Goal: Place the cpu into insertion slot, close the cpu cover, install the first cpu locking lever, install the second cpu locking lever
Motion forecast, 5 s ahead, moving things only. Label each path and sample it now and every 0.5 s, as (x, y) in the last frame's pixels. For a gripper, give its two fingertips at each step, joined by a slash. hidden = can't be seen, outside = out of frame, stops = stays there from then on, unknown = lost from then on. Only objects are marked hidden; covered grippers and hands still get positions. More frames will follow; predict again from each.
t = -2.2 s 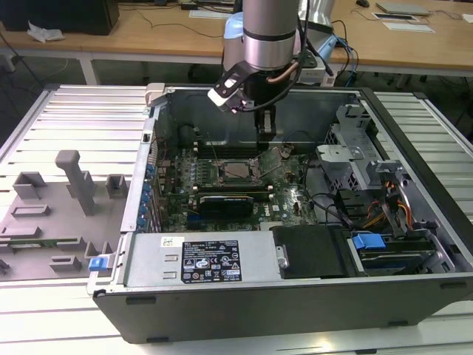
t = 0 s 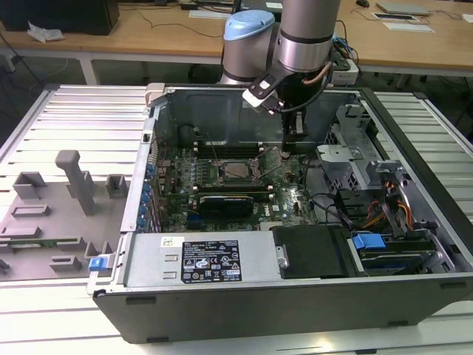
metal CPU cover: (270, 162) (268, 161) (267, 161) (265, 160) (263, 159) (261, 158) (258, 158) (256, 158) (251, 158) (243, 160) (239, 165)
gripper: (287, 150)/(287, 150) (288, 153)/(288, 153) (289, 157)/(289, 157) (288, 158)/(288, 157) (280, 158)/(280, 158) (275, 158)/(275, 157) (272, 157)/(272, 157) (269, 158)/(269, 157) (265, 158)/(265, 157) (260, 158)/(260, 158) (257, 158)/(257, 158)

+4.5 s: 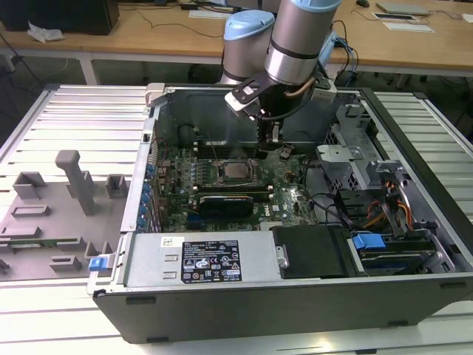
metal CPU cover: (243, 160) (239, 165) (237, 169) stops
gripper: (260, 158)/(260, 158) (257, 158)/(257, 158) (257, 158)/(257, 158) (254, 159)/(254, 159) (252, 159)/(252, 158) (245, 160)/(245, 160) (241, 163)/(241, 162) stops

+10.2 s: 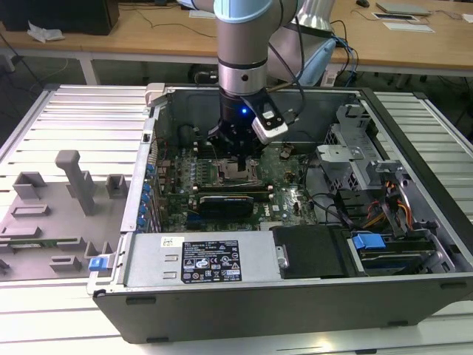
gripper: (242, 169)/(242, 169) (241, 170)/(241, 170) (237, 170)/(236, 170) (237, 170)/(237, 170) (232, 171)/(231, 171) (229, 171)/(229, 171) (228, 172)/(228, 172) (227, 173)/(227, 173) stops

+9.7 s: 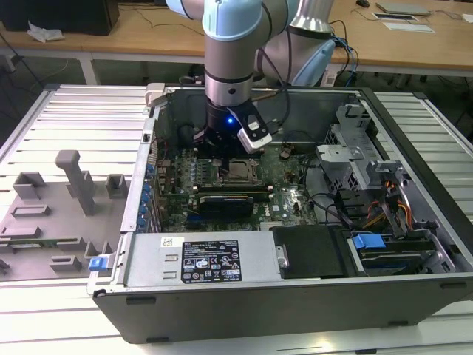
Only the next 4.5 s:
gripper: (225, 170)/(225, 170) (227, 169)/(226, 169) (227, 166)/(226, 166) (227, 166)/(226, 166) (230, 168)/(230, 168) (234, 170)/(233, 170) (237, 170)/(237, 170) (238, 164)/(237, 164) (239, 157)/(238, 157) (239, 155)/(239, 155)

